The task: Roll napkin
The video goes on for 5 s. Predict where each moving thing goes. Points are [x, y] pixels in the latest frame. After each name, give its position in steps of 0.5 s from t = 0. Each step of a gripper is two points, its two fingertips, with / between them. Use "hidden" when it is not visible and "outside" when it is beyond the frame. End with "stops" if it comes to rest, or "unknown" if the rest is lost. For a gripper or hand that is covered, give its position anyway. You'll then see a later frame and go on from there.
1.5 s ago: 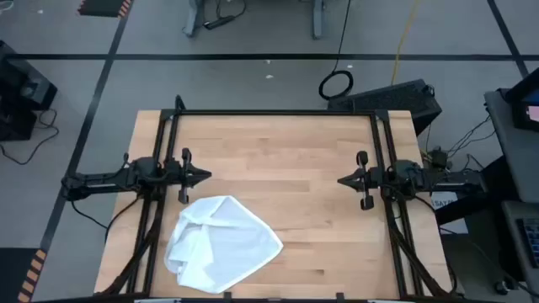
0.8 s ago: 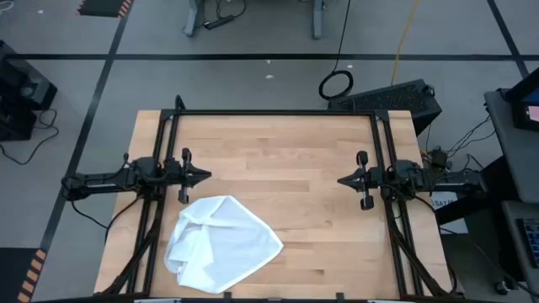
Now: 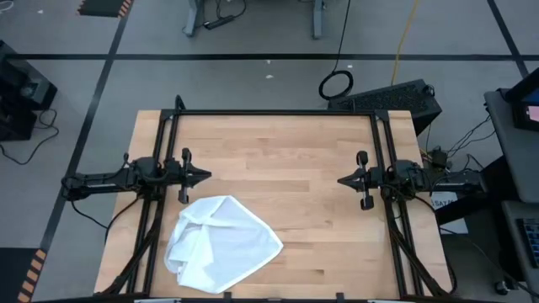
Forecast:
robot's left gripper: [212, 174]/[212, 176] [212, 174]/[212, 176] [212, 174]/[212, 176] [212, 174]/[212, 176] [212, 174]/[212, 176] [208, 167]/[208, 169] [186, 145]/[186, 146] [215, 167]/[215, 168] [206, 198]/[207, 207] [204, 219]/[205, 229] [202, 224]/[203, 230]

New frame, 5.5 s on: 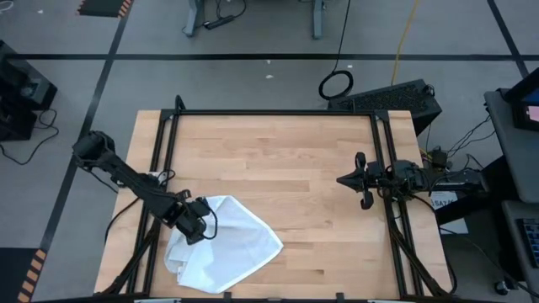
white cloth napkin: [219, 243] [223, 242] [229, 236] [239, 225] [248, 214] [252, 211] [255, 215] stops
robot's left gripper: [198, 215]/[200, 222] [207, 220]/[207, 221] [214, 213]/[214, 213] [231, 197]/[231, 198] [251, 177]/[251, 177] [256, 179]/[256, 180] [259, 182]/[260, 182] [258, 184]/[261, 192] [245, 177]/[251, 187] [258, 179]/[260, 184] [258, 178]/[258, 178]
robot's right gripper: [337, 180]/[337, 180] [337, 180]/[337, 180] [336, 181]/[336, 181] [336, 168]/[336, 168] [324, 169]/[325, 166] [288, 177]/[289, 170] [266, 184]/[267, 176] [269, 182]/[269, 181] [269, 183]/[269, 182] [270, 183]/[270, 183] [284, 194]/[284, 188]

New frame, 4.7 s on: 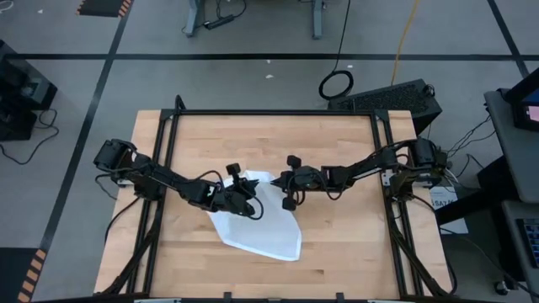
white cloth napkin: [257, 218] [259, 216] [261, 214] [263, 212] [259, 210] [258, 209] [258, 208] [258, 208] [258, 208] [258, 208] [264, 201]
robot's left gripper: [259, 180]/[259, 181] [253, 179]/[253, 180] [256, 196]/[257, 197] [253, 182]/[253, 183] [258, 161]/[258, 162] [259, 155]/[259, 156] [259, 153]/[259, 154] stops
robot's right gripper: [271, 183]/[271, 182] [283, 203]/[284, 196] [288, 190]/[288, 189] [302, 163]/[302, 163] [298, 190]/[298, 188] [307, 232]/[307, 219] [311, 254]/[311, 240] [300, 260]/[299, 241] [294, 255]/[295, 236] [292, 248]/[293, 236] [306, 215]/[306, 214]

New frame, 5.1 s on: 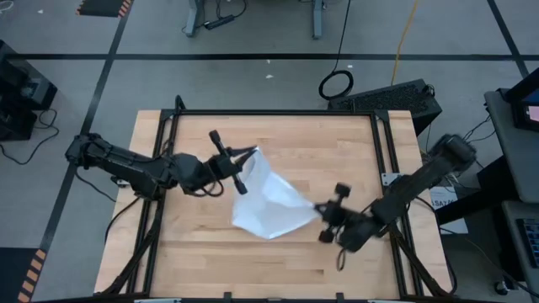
white cloth napkin: [266, 199] [267, 204] [268, 209] [267, 229] [272, 214] [273, 192] [272, 186] [268, 178] [257, 168] stops
robot's left gripper: [258, 144]/[258, 145] [243, 156]/[243, 157] [209, 175]/[209, 176] [204, 223]/[204, 224] [233, 155]/[233, 155] [239, 140]/[239, 140] [240, 144]/[240, 145] [225, 120]/[225, 121] [220, 103]/[221, 103] [229, 111]/[237, 119] [232, 170]/[237, 181]
robot's right gripper: [311, 201]/[312, 201] [332, 169]/[332, 169] [334, 164]/[334, 164] [324, 202]/[324, 202] [314, 165]/[314, 165] [301, 144]/[301, 144] [300, 155]/[300, 155] [303, 148]/[306, 143] [310, 189]/[312, 180] [307, 200]/[309, 195] [307, 203]/[310, 194]

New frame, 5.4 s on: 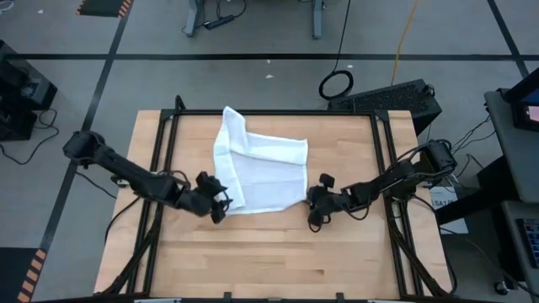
white cloth napkin: [257, 167] [262, 175] [267, 180] [267, 180] [267, 180] [268, 180] [274, 181] [279, 181] stops
robot's left gripper: [228, 189]/[233, 200] [227, 195]/[229, 200] [240, 194]/[241, 196] [270, 207]/[270, 208] [272, 214]/[272, 215] [268, 215]/[269, 216] [268, 219]/[268, 220] [272, 227]/[272, 227] [265, 212]/[266, 215] [243, 219]/[243, 229] [246, 218]/[247, 229]
robot's right gripper: [302, 200]/[304, 195] [301, 212]/[302, 212] [312, 223]/[313, 218] [323, 169]/[328, 164] [314, 168]/[319, 164] [315, 156]/[315, 155] [321, 132]/[321, 132] [326, 126]/[327, 124] [311, 149]/[315, 143] [299, 199]/[300, 191] [291, 217]/[292, 207]

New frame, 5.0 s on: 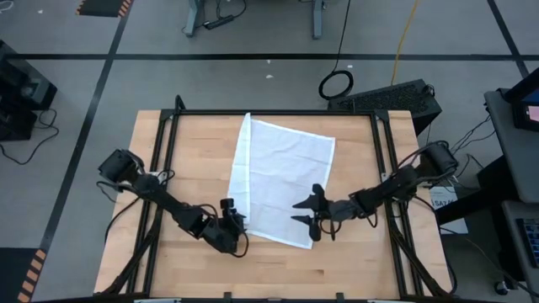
white cloth napkin: [280, 181] [281, 180] [281, 180] [279, 182] [280, 184] [281, 186] [282, 187] [283, 190] stops
robot's left gripper: [246, 218]/[247, 229] [243, 215]/[243, 216] [242, 201]/[243, 202] [232, 201]/[233, 202] [237, 204]/[237, 205] [245, 207]/[245, 209] [246, 211]/[246, 212] [258, 218]/[258, 219] [269, 221]/[269, 222] [272, 220]/[272, 221] [273, 218]/[273, 219]
robot's right gripper: [291, 217]/[292, 207] [290, 218]/[291, 208] [285, 215]/[286, 205] [279, 214]/[281, 205] [277, 212]/[279, 202] [275, 204]/[277, 194] [271, 204]/[271, 194] [271, 223]/[270, 212] [276, 228]/[275, 217] [277, 223]/[275, 215] [275, 219]/[275, 218]

